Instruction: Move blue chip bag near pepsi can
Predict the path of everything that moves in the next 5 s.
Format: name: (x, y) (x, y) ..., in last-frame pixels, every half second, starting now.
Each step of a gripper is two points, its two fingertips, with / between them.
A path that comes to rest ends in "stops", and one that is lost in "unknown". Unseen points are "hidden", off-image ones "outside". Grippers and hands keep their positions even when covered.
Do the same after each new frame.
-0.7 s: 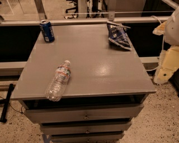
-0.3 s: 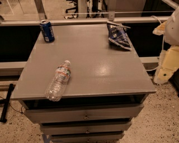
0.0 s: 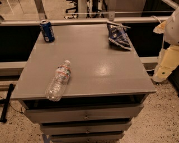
blue chip bag: (119, 36) (119, 36) (119, 36) (119, 36) (119, 36) (118, 34) (117, 33) (118, 32) (118, 31) (117, 29) (116, 26)
robot gripper with yellow fingers: (157, 80)/(154, 31) (151, 69)/(154, 25) (142, 60)/(149, 22) (132, 53)/(143, 22) (125, 51)/(139, 27) (122, 48)/(132, 30) (118, 44)/(125, 33) (119, 41)/(123, 35) (120, 38)/(123, 34) (120, 35)/(123, 31) (121, 31)/(124, 27)

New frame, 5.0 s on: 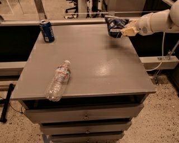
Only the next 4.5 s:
blue chip bag: (116, 26) (105, 25) (92, 25) (78, 26) (70, 27) (66, 29) (65, 31) (64, 33) (65, 34) (66, 34)
robot gripper with yellow fingers: (121, 31)/(124, 27) (110, 29)/(113, 25) (98, 28)/(101, 24) (85, 29)/(87, 24) (77, 30)/(79, 26) (73, 31)/(75, 27) (71, 32)/(73, 28) (69, 35)/(71, 28) (73, 40)/(77, 22) (84, 40)/(89, 15)

